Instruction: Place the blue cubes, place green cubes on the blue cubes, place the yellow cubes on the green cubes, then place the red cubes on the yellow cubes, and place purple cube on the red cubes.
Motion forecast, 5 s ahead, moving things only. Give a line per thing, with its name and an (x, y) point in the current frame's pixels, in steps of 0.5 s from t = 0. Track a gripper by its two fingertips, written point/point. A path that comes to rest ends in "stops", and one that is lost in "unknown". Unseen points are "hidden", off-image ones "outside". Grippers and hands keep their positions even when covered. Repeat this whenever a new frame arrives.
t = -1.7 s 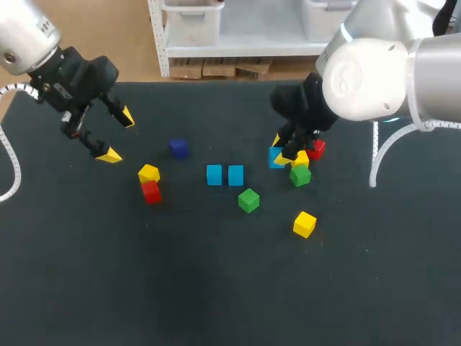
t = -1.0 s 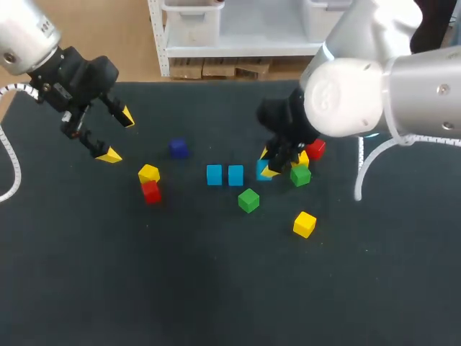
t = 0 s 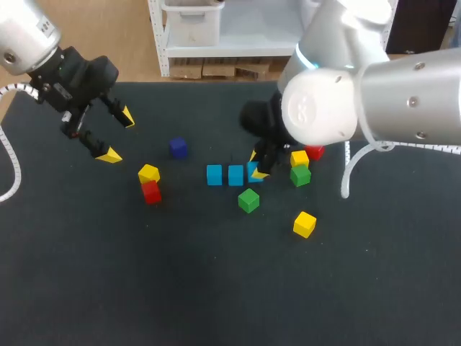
robot's right gripper: (256, 176)/(254, 165) (255, 177)/(254, 166) (260, 180)/(259, 169) (260, 180)/(259, 168) (260, 178)/(258, 167) (258, 179)/(257, 167) (258, 178)/(257, 167) (259, 180)/(258, 167) (261, 187)/(258, 155) (278, 174)/(272, 143) (283, 169)/(275, 142)

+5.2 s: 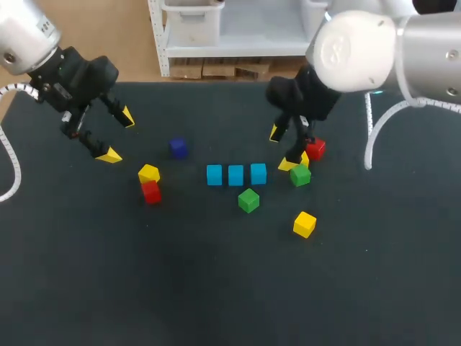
yellow cube: (300, 161) (300, 161) (300, 161) (300, 161) (300, 161) (300, 161) (300, 161) (303, 160) (309, 158) stops
robot's right gripper: (283, 168)/(275, 141) (283, 167)/(274, 140) (293, 166)/(277, 138) (304, 176)/(283, 146) (301, 181)/(286, 157) (300, 189)/(281, 160) (300, 192)/(285, 168) (305, 189)/(292, 168) (309, 185)/(297, 166) (308, 181)/(298, 165) (305, 177)/(298, 167)

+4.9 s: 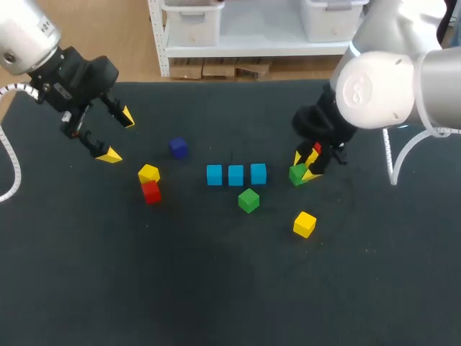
green cube: (299, 174) (298, 164) (289, 163) (282, 159) (268, 158) (255, 156) (250, 156) (249, 156) (249, 157) (249, 159) (247, 162)
robot's right gripper: (305, 178)/(299, 168) (304, 168)/(299, 158) (294, 167)/(291, 156) (288, 163)/(285, 151) (274, 162)/(271, 151) (258, 158)/(257, 147) (254, 161)/(254, 150) (254, 160)/(254, 149) (255, 161)/(255, 149) (252, 164)/(253, 153) (251, 167)/(252, 156)

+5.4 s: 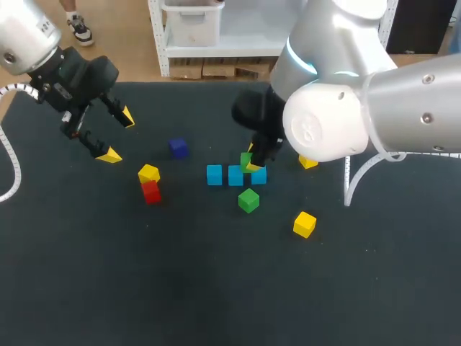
robot's right gripper: (252, 167)/(253, 156) (252, 168)/(253, 157) (251, 169)/(251, 158) (251, 169)/(251, 158) (251, 169)/(251, 158) (251, 174)/(251, 154) (255, 169)/(258, 138) (288, 165)/(291, 134) (314, 170)/(314, 138) (329, 174)/(326, 141) (331, 174)/(328, 141)

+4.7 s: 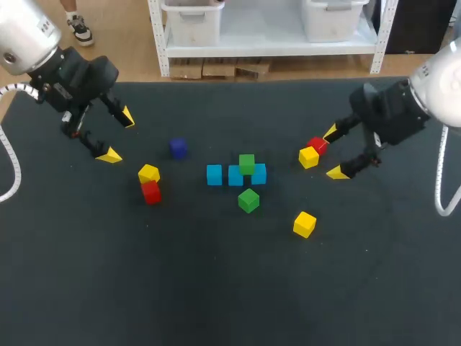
robot's left gripper: (129, 125)/(117, 158) (137, 134)/(128, 167) (150, 160)/(154, 194) (171, 170)/(178, 207) (193, 178)/(205, 213) (213, 183)/(227, 216) (228, 186)/(245, 219) (231, 191)/(247, 210) (241, 192)/(256, 209) (241, 194)/(255, 209) (242, 192)/(250, 202)

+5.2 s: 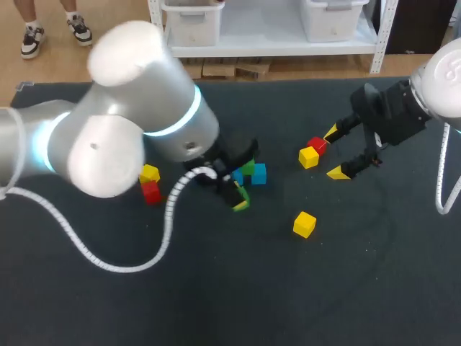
green cube: (239, 199) (193, 190) (185, 179) (197, 169) (215, 163) (222, 162) stops
robot's left gripper: (236, 192)/(241, 203) (193, 183)/(193, 194) (182, 171)/(179, 183) (198, 162)/(195, 174) (216, 155)/(213, 166) (223, 155)/(221, 165) stops

